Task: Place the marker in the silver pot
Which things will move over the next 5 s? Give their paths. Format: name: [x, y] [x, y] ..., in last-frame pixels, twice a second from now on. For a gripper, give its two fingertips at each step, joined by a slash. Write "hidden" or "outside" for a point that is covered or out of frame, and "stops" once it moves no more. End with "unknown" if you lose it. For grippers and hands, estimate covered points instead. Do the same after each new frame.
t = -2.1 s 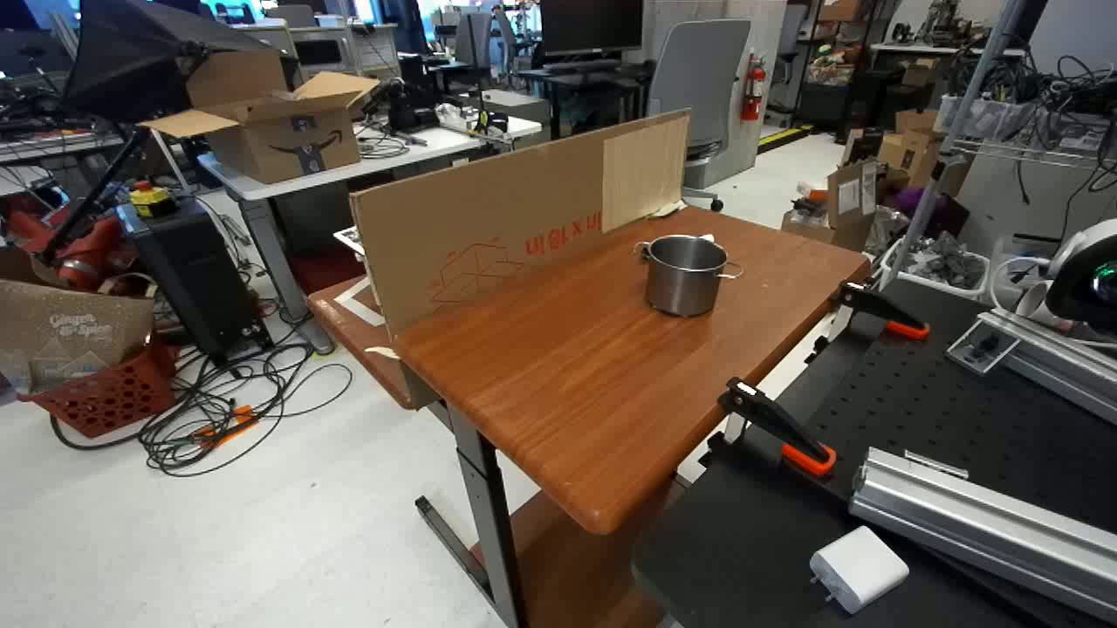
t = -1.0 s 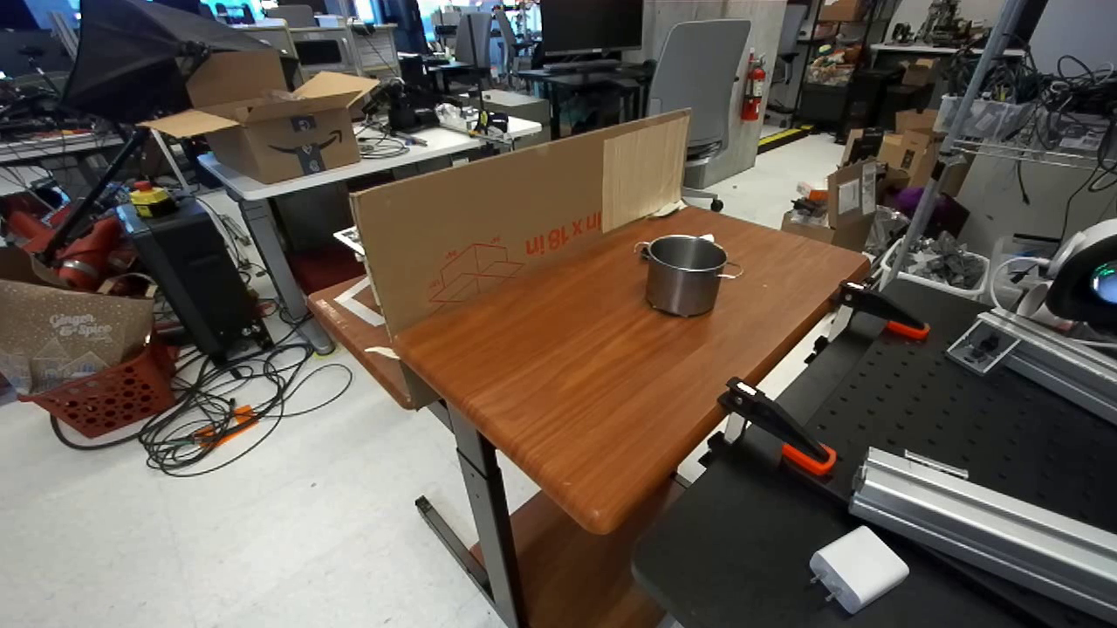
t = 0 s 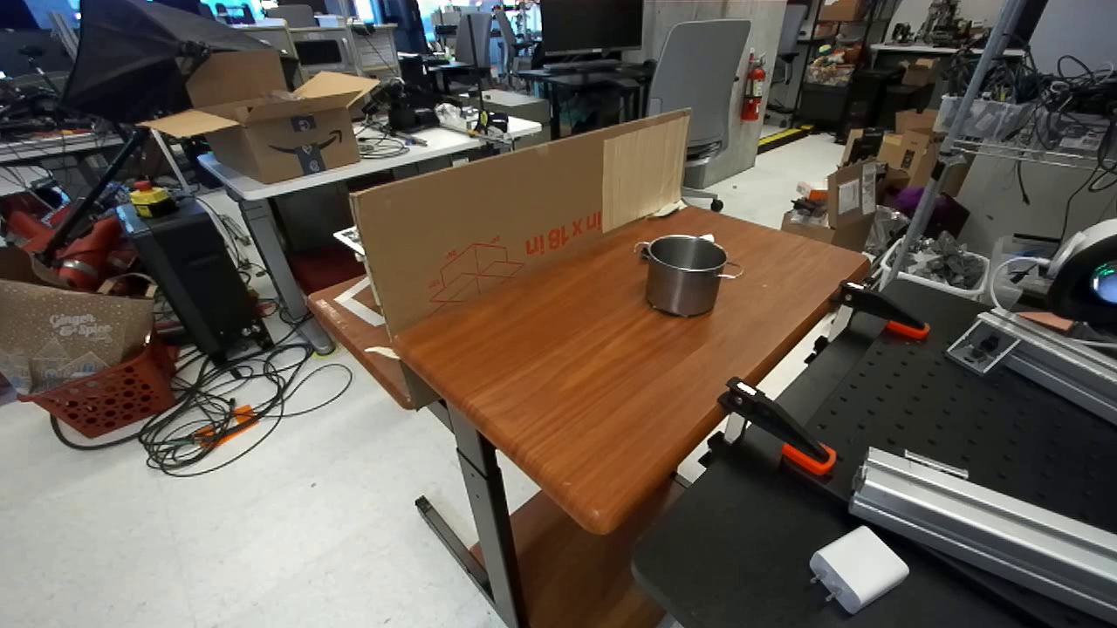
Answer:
gripper: outside outside outside outside outside/[822, 4] [765, 47]/[756, 73] [712, 107]/[720, 136] [693, 145]/[719, 172] [671, 187]/[710, 211] [654, 207]/[695, 231] [650, 232]/[690, 256]

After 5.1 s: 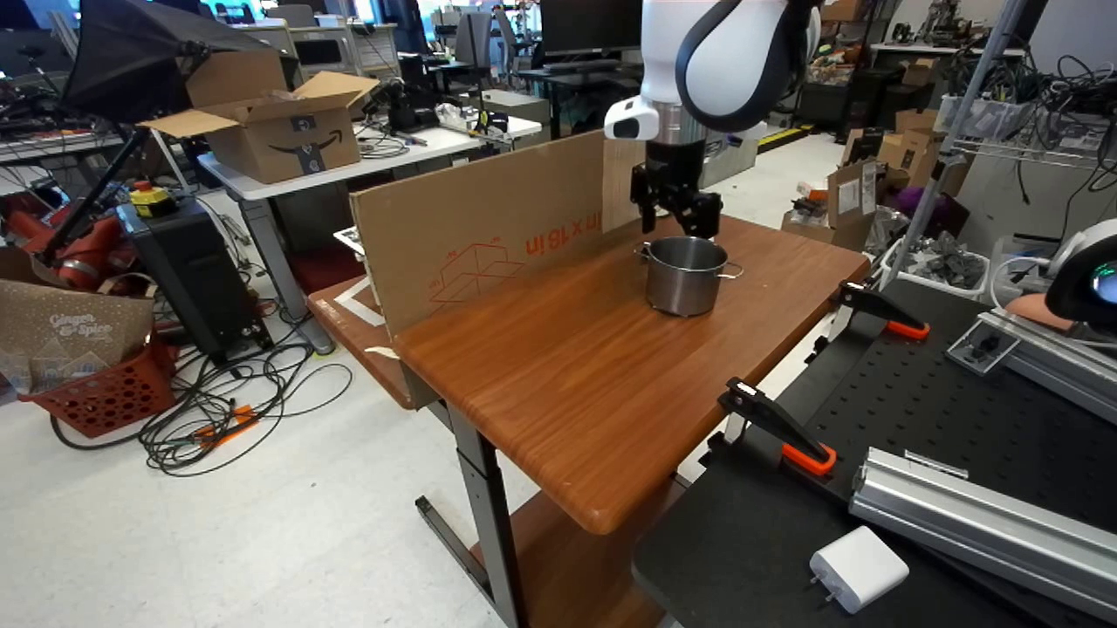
white marker with black cap: [682, 244] [672, 241] [662, 237] [660, 235] [661, 235] [655, 232] [656, 204] [661, 193] [687, 183] [693, 190] [695, 201]
gripper: [650, 233]/[690, 257] [651, 229]/[678, 247] [646, 236]/[675, 256] [651, 240]/[668, 251] [652, 240]/[659, 245] [645, 237]/[652, 242] [646, 209]/[656, 214] [648, 202]/[659, 207] [675, 198]/[688, 203] [679, 207]/[693, 211] [676, 225]/[691, 228]

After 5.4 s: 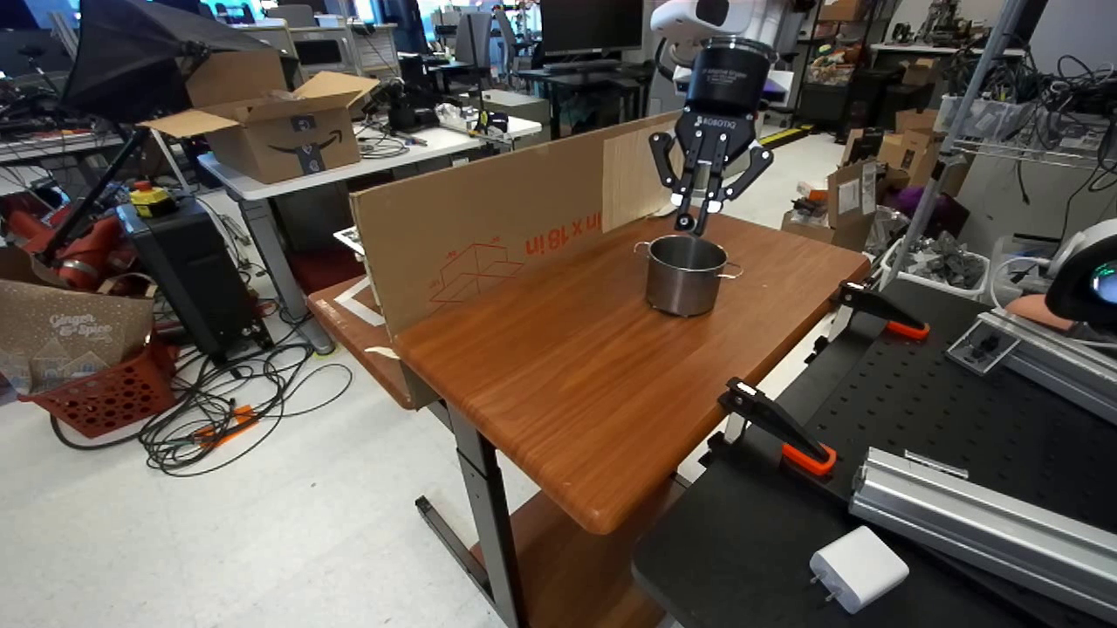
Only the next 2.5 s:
white marker with black cap: [696, 209] [695, 216] [693, 223] [688, 235] [684, 248] [686, 264]
gripper: [684, 232]/[700, 235] [688, 237]/[703, 240] [684, 241]/[700, 243] [677, 249]/[693, 251] [664, 253]/[696, 255] [643, 238]/[712, 245]

